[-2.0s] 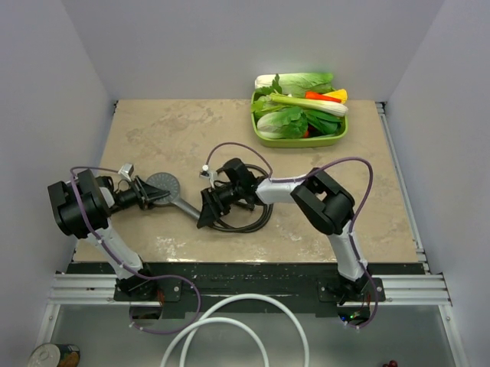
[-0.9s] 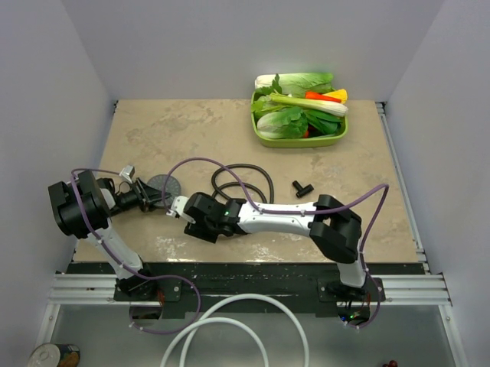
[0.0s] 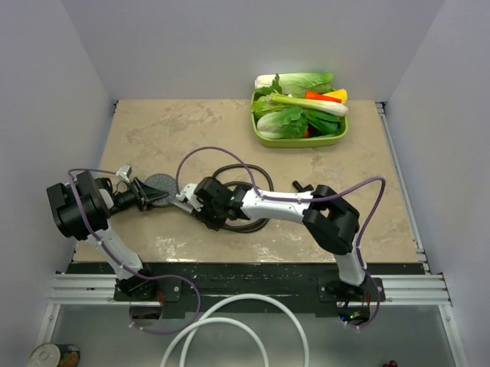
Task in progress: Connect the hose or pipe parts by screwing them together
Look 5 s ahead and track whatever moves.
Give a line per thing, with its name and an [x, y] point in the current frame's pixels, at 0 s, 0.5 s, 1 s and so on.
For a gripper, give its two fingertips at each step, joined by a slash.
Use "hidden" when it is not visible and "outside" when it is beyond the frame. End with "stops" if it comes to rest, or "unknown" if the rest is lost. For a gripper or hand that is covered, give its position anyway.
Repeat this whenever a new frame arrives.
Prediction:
robot's right gripper: [210, 225]/[212, 220] [207, 221]/[209, 219] [202, 212]/[210, 207] [197, 219]/[208, 196] [211, 228]/[217, 211] [212, 218]/[214, 213] [209, 214]/[211, 213] [206, 211]/[209, 212] [198, 199]/[213, 179] [210, 222]/[217, 201] [214, 218]/[216, 213]

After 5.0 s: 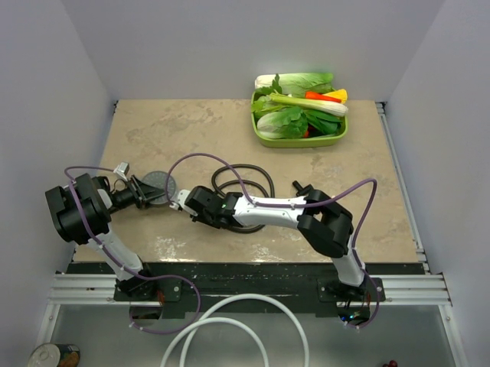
grey shower head: [171, 193] [171, 191] [171, 191] [171, 196] [171, 201] [169, 200] [170, 199] [178, 199] [183, 200] [180, 203] [180, 203]
robot's left gripper: [166, 193]/[167, 191] [166, 194]/[167, 191] [166, 192]/[165, 190] [167, 196]/[167, 195] [166, 197]/[166, 196] [165, 196]/[165, 195] [164, 194]/[164, 194] [172, 196]/[172, 195] [172, 182]/[179, 180] [149, 181]/[168, 182] [198, 141]/[213, 163]
robot's right gripper: [214, 218]/[216, 213] [214, 216]/[216, 212] [207, 221]/[209, 220] [206, 200]/[218, 194] [196, 230]/[205, 204] [210, 233]/[217, 216] [207, 228]/[210, 224] [203, 222]/[217, 205] [203, 208]/[219, 187] [225, 197]/[246, 181] [260, 177]/[285, 175]

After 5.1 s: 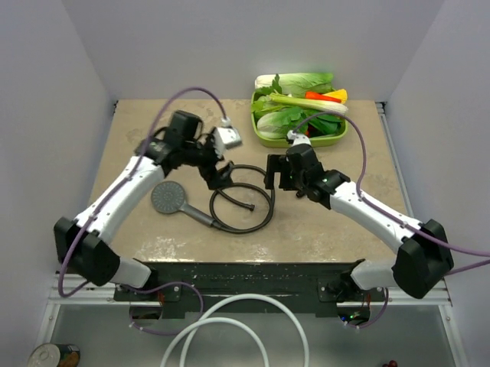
robot's left gripper: [223, 160]/[232, 183] [242, 193]/[243, 205] [244, 199]/[241, 213] [249, 200]/[245, 213] [254, 202]/[250, 213] [254, 204]/[251, 213] [254, 203]/[251, 213] [253, 205]/[251, 211] [252, 205]/[251, 211] [255, 196]/[254, 202] [255, 200]/[255, 206]
robot's right gripper: [266, 180]/[291, 179] [290, 180]/[315, 184] [299, 179]/[323, 186] [299, 178]/[323, 184] [302, 179]/[326, 185] [301, 179]/[325, 185] [300, 179]/[324, 185] [300, 178]/[323, 185] [301, 185]/[324, 195] [300, 183]/[320, 195] [300, 180]/[314, 188]

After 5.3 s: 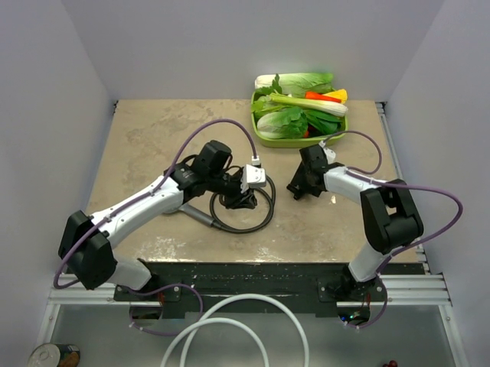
black coiled hose: [243, 202] [242, 204] [242, 206] [243, 213] [244, 221] stops
black T-shaped pipe fitting: [300, 191] [296, 194] [292, 197] [289, 198] [286, 199] [285, 197] [283, 195] [275, 188] [262, 178] [244, 180] [218, 201]
robot's left gripper: [255, 200]/[255, 206] [251, 205]/[252, 212] [250, 204]/[249, 211] [230, 217]/[228, 227] [230, 228]/[227, 237] [225, 228]/[223, 237] [225, 228]/[222, 238] [224, 233]/[221, 243] [219, 236]/[218, 245] [224, 217]/[224, 224] [213, 213]/[213, 220]
robot's right gripper: [296, 184]/[309, 191] [288, 190]/[304, 195] [292, 193]/[303, 195] [289, 186]/[300, 187] [283, 186]/[294, 186] [280, 192]/[295, 192] [280, 188]/[295, 186] [280, 187]/[283, 187] [259, 140]/[263, 136] [236, 184]/[235, 176] [212, 207]/[208, 201]

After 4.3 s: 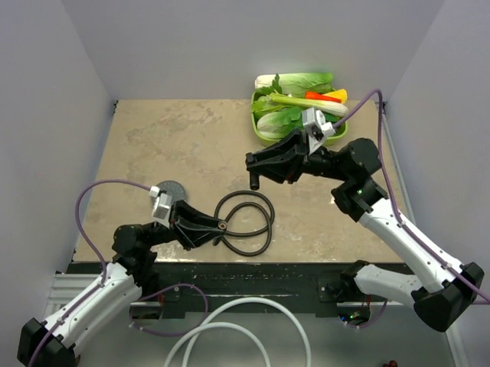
black T-shaped pipe fitting: [253, 171] [228, 193] [206, 212] stops
robot's left gripper: [225, 223]/[225, 230] [216, 211]/[216, 218] [212, 216]/[212, 224] [211, 215]/[211, 223] [209, 212]/[209, 220] [207, 210]/[207, 218] stops
robot's right gripper: [248, 165]/[248, 158] [221, 205]/[218, 198] [200, 208]/[197, 203] [200, 206]/[196, 201] [200, 207]/[197, 201] [197, 205]/[194, 199] [199, 204]/[197, 198] [205, 207]/[203, 200] [198, 201]/[196, 195] [198, 201]/[196, 195] [200, 204]/[198, 198]

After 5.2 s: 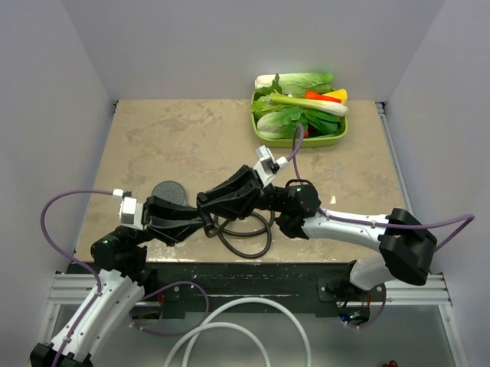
black coiled hose: [241, 224] [239, 225] [240, 225] [243, 226] [244, 226] [244, 226] [244, 226] [244, 226] [243, 221] [241, 213] [238, 222]
black T-shaped pipe fitting: [205, 210] [214, 214] [227, 177] [275, 179] [285, 196] stops
robot's left gripper: [206, 211]/[206, 220] [203, 215]/[203, 224] [208, 215]/[209, 224] [219, 210]/[220, 218] [218, 217]/[219, 224] [217, 218]/[218, 226] [216, 218]/[217, 226] [215, 217]/[216, 225] [216, 204]/[218, 211] [238, 151]/[242, 153] [225, 184]/[230, 186]
robot's right gripper: [200, 205]/[198, 199] [210, 208]/[209, 200] [228, 168]/[232, 165] [284, 192]/[289, 192] [282, 189]/[296, 190] [283, 192]/[300, 192] [277, 191]/[302, 190] [281, 188]/[290, 189] [276, 164]/[302, 162] [272, 173]/[298, 165] [287, 166]/[315, 164]

